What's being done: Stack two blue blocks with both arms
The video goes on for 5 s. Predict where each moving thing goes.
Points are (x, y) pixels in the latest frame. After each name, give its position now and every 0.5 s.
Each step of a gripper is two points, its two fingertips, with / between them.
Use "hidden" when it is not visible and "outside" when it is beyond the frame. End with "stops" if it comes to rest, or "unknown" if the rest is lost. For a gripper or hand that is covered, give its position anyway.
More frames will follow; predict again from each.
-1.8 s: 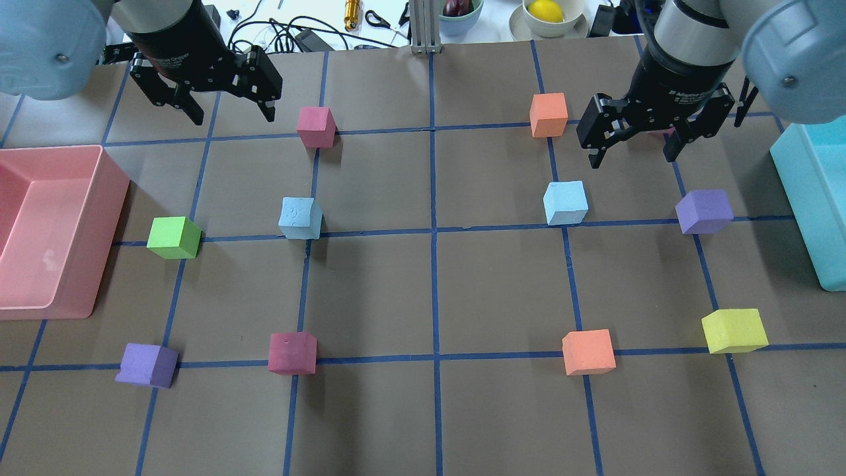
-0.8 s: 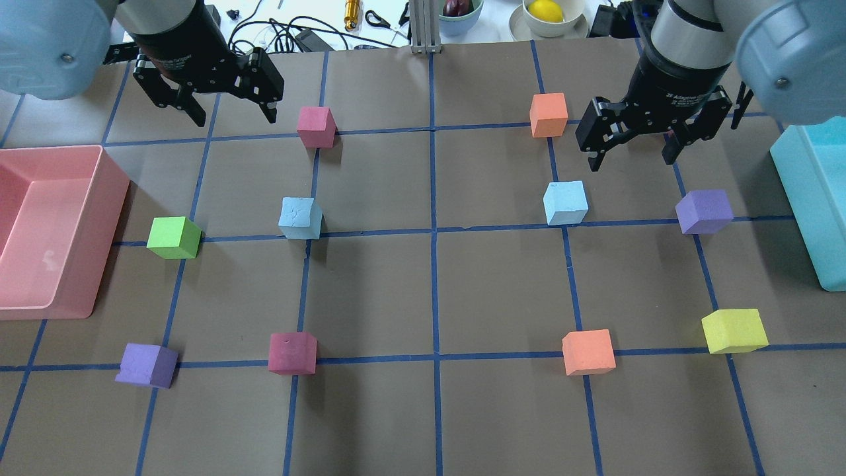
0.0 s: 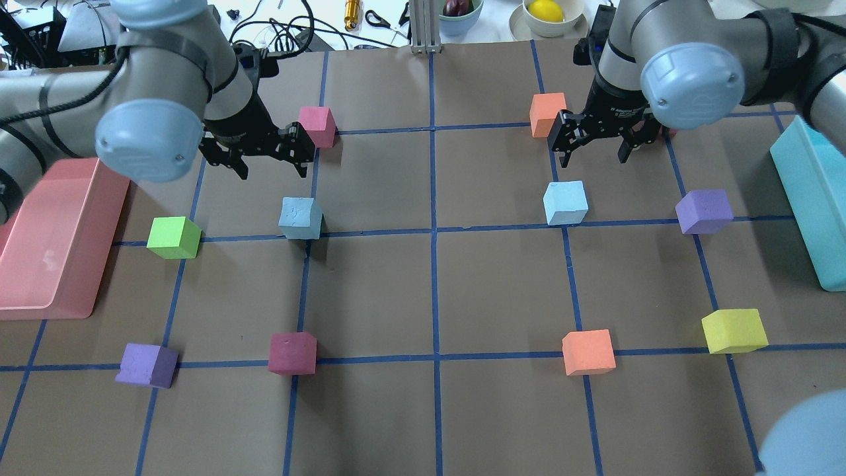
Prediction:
light blue block: (300, 218) (300, 218) (300, 218) (300, 218) (300, 218) (300, 218) (300, 218) (303, 218) (303, 212) (302, 205) (301, 198)
light blue block: (566, 202) (566, 202) (566, 202) (566, 202) (568, 202) (557, 198) (498, 217) (456, 263) (446, 271) (440, 276) (435, 282)
robot's left gripper: (249, 176)/(303, 173) (269, 206)/(318, 205) (279, 219)/(324, 218) (278, 223)/(323, 223) (279, 221)/(323, 222) (280, 221)/(324, 221) (281, 221)/(323, 222) (289, 220)/(316, 221) (290, 215)/(314, 216) (290, 206)/(315, 207) (289, 200)/(314, 201)
robot's right gripper: (565, 163)/(619, 159) (554, 167)/(603, 163) (550, 180)/(596, 177) (548, 197)/(594, 195) (548, 200)/(591, 197) (550, 198)/(577, 197) (483, 212)/(513, 214) (441, 260)/(471, 261) (432, 269)/(461, 270) (423, 281)/(451, 281) (416, 276)/(459, 275)

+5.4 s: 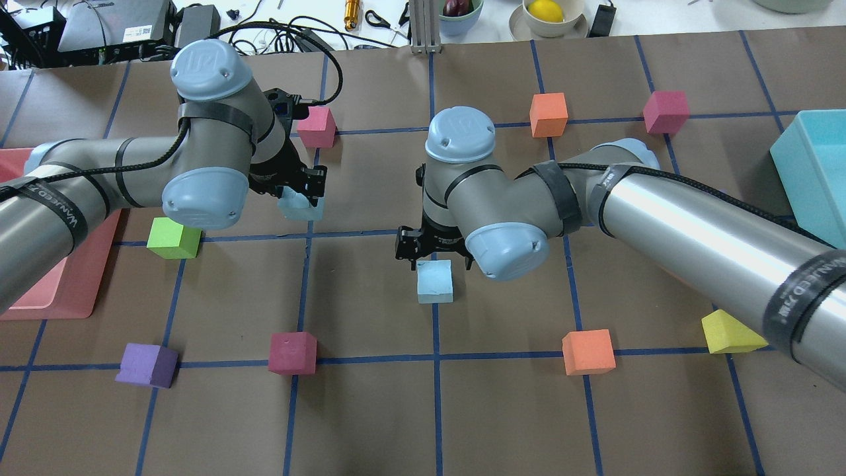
light blue block: (301, 200) (336, 215) (390, 245) (435, 271) (438, 270) (438, 265) (436, 269) stops
robot's left gripper: (289, 201)/(315, 202) (321, 215)/(347, 216) (387, 248)/(415, 246) (420, 274)/(448, 272) (425, 274)/(452, 272) (423, 267)/(451, 266) (421, 272)/(449, 271) (415, 276)/(454, 274) (412, 265)/(458, 263) (381, 216)/(434, 214) (257, 152)/(322, 155)
robot's right gripper: (417, 265)/(466, 265) (480, 226)/(533, 225) (540, 185)/(599, 180) (572, 159)/(635, 155) (576, 160)/(640, 155) (578, 159)/(642, 155) (578, 156)/(643, 152) (584, 159)/(651, 154) (599, 160)/(668, 152) stops

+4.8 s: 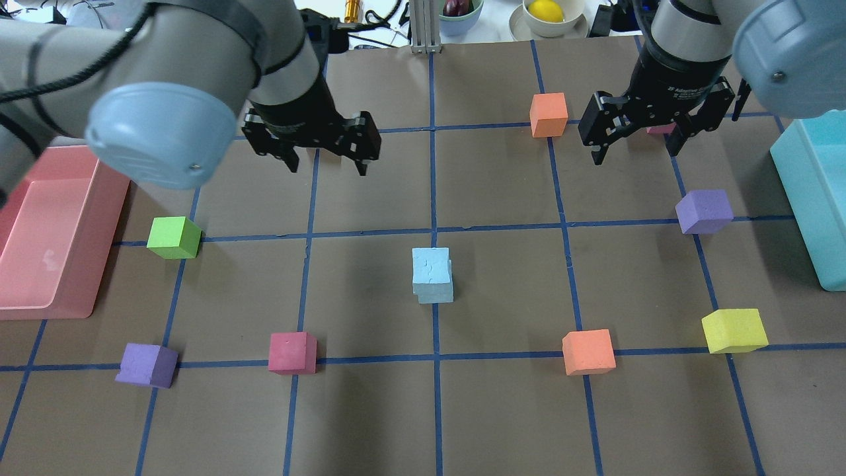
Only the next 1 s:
robot's left gripper: (303, 169)/(365, 172) (190, 135)/(259, 135) (180, 137)/(250, 138)

